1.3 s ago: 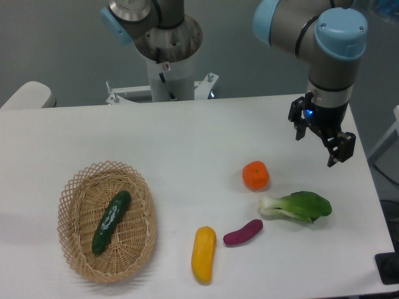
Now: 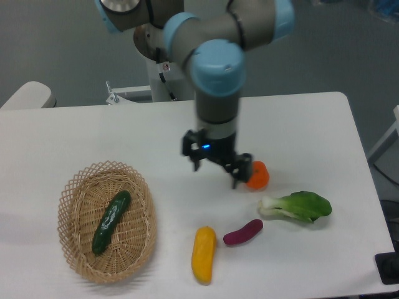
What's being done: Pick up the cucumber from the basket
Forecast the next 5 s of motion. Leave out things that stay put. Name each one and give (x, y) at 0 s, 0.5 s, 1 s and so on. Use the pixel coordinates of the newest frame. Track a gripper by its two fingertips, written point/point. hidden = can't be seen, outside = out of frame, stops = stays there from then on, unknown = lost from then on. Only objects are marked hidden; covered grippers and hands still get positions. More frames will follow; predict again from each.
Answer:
green cucumber: (111, 222) (111, 222) (111, 222) (111, 222) (111, 222) (111, 222) (110, 223) (118, 228) (185, 217) (239, 198) (283, 178)
gripper: (239, 184)/(203, 169) (166, 199)/(131, 187) (132, 210)/(101, 196) (131, 224)/(102, 210) (129, 224)/(100, 210) (125, 223)/(96, 210) (114, 221)/(109, 218) (113, 226)/(109, 224) (187, 217)/(182, 215) (265, 190)/(260, 187) (293, 175)/(289, 172)

